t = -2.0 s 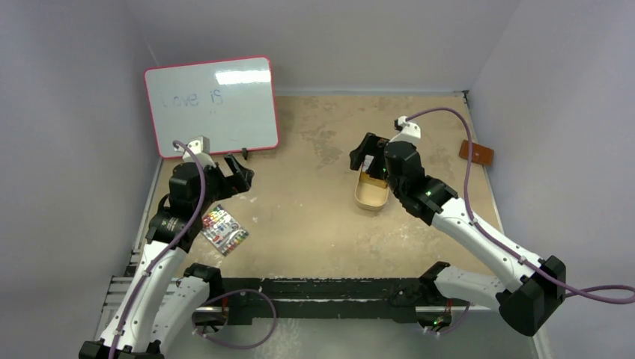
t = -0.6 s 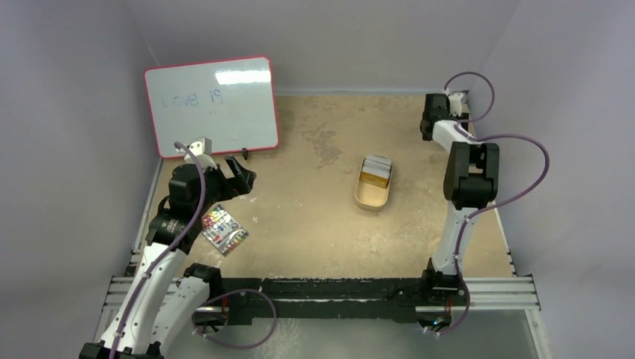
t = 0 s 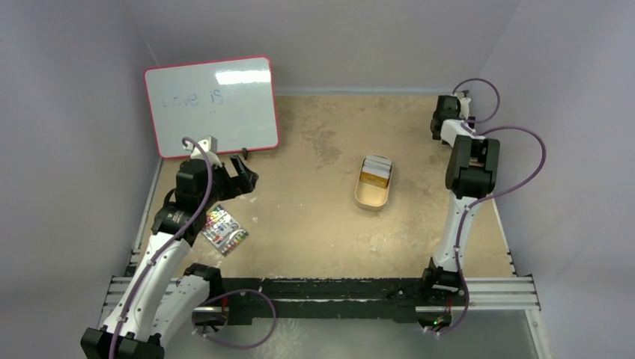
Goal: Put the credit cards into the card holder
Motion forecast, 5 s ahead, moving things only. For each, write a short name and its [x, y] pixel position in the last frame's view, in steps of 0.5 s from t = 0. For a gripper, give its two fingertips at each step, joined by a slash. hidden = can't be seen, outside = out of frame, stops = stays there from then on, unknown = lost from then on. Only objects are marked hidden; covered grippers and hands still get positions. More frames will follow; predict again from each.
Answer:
brown leather card holder: [476, 153] [476, 153] hidden hidden hidden hidden [311, 215] [315, 215] stops
robot's left gripper: [230, 181]/[256, 175] [231, 181]/[256, 175] [230, 181]/[256, 175] [228, 180]/[254, 173] [227, 180]/[253, 173] [219, 181]/[246, 172] [217, 182]/[244, 173] [222, 184]/[248, 175] stops
robot's right gripper: [461, 144]/[473, 145] [465, 148]/[468, 149] [459, 146]/[459, 146] [409, 131]/[409, 131] [363, 128]/[363, 128] [309, 169]/[309, 169] [308, 219]/[308, 219] [304, 219]/[311, 216] [316, 215]/[325, 214] [317, 208]/[328, 208] [322, 210]/[327, 210]

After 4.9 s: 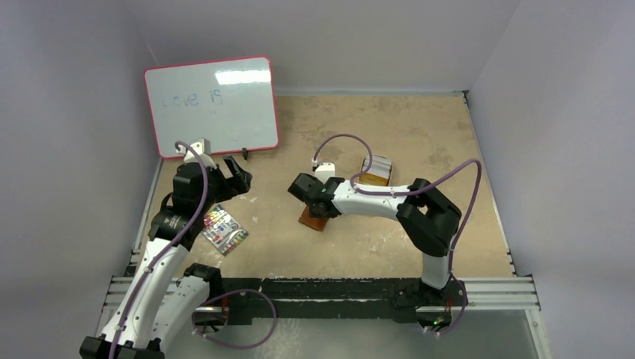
brown leather card holder: [316, 215] [318, 216] [316, 219] [316, 219] [317, 218] [318, 216] [314, 212] [308, 208] [322, 224] [317, 221] [294, 202]
robot's left gripper: [224, 182]/[250, 175] [224, 182]/[250, 174] [226, 183]/[251, 175] [226, 183]/[251, 175] [226, 183]/[251, 175] [226, 183]/[251, 175] [226, 183]/[251, 176] [232, 188]/[256, 180] [250, 194]/[266, 187] [258, 195]/[271, 188] [246, 190]/[259, 183]
robot's right gripper: [320, 210]/[328, 210] [323, 210]/[323, 210] [314, 214]/[321, 211] [314, 223]/[323, 217] [322, 217]/[330, 212] [321, 217]/[326, 213] [320, 212]/[320, 212] [305, 193]/[305, 193] [311, 203]/[311, 203] [309, 200]/[310, 199] [291, 183]/[291, 182]

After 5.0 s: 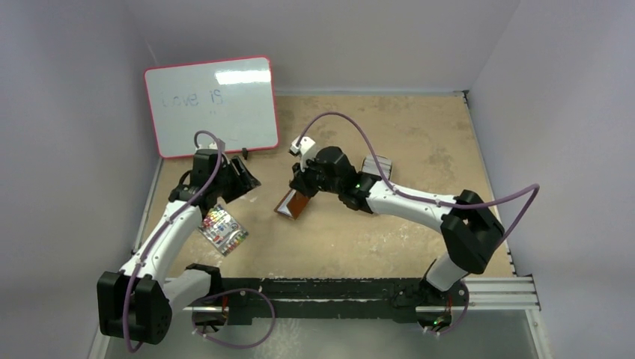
brown leather card holder: [294, 202] [302, 211] [305, 213] [306, 214] [307, 215] [309, 215] [311, 215] [301, 209] stops
robot's left gripper: [246, 190]/[259, 183] [259, 196]/[270, 189] [277, 200]/[288, 193] [285, 204]/[297, 197] [289, 210]/[299, 204] [291, 210]/[300, 205] [299, 208]/[300, 207] [289, 201]/[289, 200] [285, 205]/[286, 204] stops
robot's right gripper: [291, 183]/[292, 183] [320, 208]/[321, 207] [325, 208]/[326, 208] [327, 210]/[328, 209] [328, 209]/[329, 209] [331, 212]/[333, 211] [332, 213]/[334, 212] [314, 199]/[326, 196] [298, 209]/[311, 209] [286, 201]/[300, 204] [291, 202]/[303, 205]

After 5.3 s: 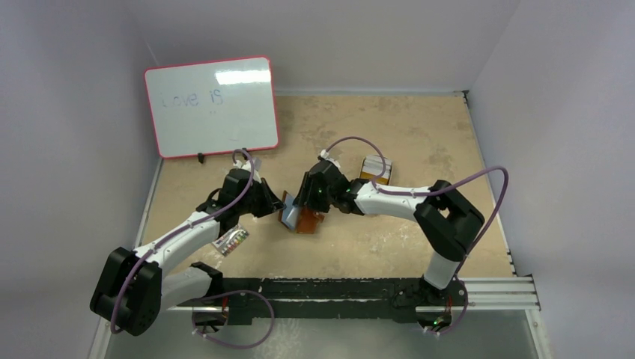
robot's right gripper: [295, 203]/[307, 205] [309, 213]/[318, 214] [319, 215]/[330, 215] [300, 202]/[302, 202] [294, 209]/[295, 209] [310, 224]/[311, 224] [311, 224]/[312, 224] [307, 218]/[309, 218] [303, 213]/[304, 213] stops

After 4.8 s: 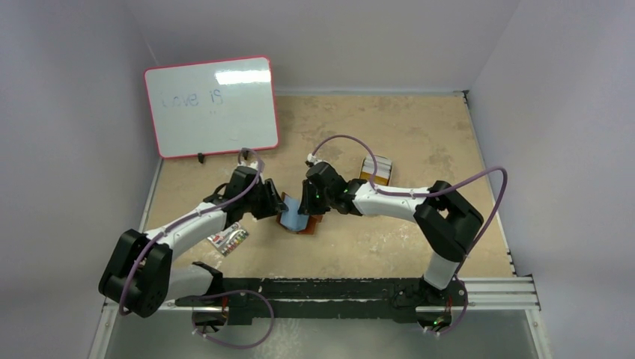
robot's right gripper: [300, 211]/[302, 211] [303, 210]/[307, 209] [294, 199]/[298, 198] [311, 221]/[314, 220] [311, 212]/[316, 211] [337, 163]/[345, 159] [358, 168]/[372, 155] [369, 180]/[380, 166] [374, 177]/[384, 164] [377, 170]/[382, 165] [373, 170]/[373, 170]

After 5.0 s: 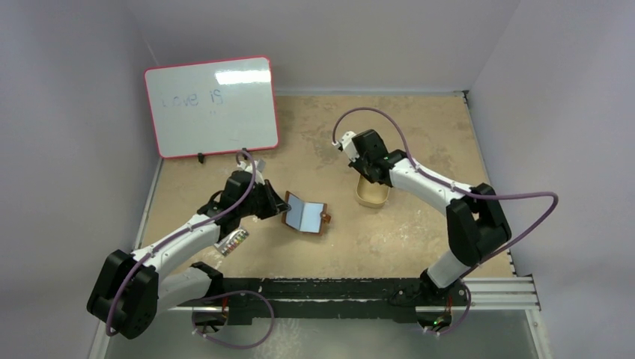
brown leather card holder: [305, 213] [313, 200] [312, 210] [307, 213] [304, 213] stops
gold credit card: hidden [357, 155] [322, 187] [313, 203] [316, 208] [318, 209] [315, 208] [314, 210] [312, 212] [311, 215] [311, 217]
robot's left gripper: [289, 207]/[290, 207] [296, 196]/[296, 196] [295, 206]/[296, 205] [286, 211]/[290, 209] [284, 213]/[285, 213] [283, 215]/[284, 215] stops
robot's right gripper: [373, 170]/[373, 170] [357, 160]/[357, 160] [324, 190]/[324, 190] [316, 207]/[316, 207] [322, 207]/[322, 207] [320, 210]/[320, 210] [317, 208]/[317, 208] [315, 211]/[315, 211] [314, 213]/[314, 213] [313, 216]/[313, 216] [312, 218]/[312, 218]

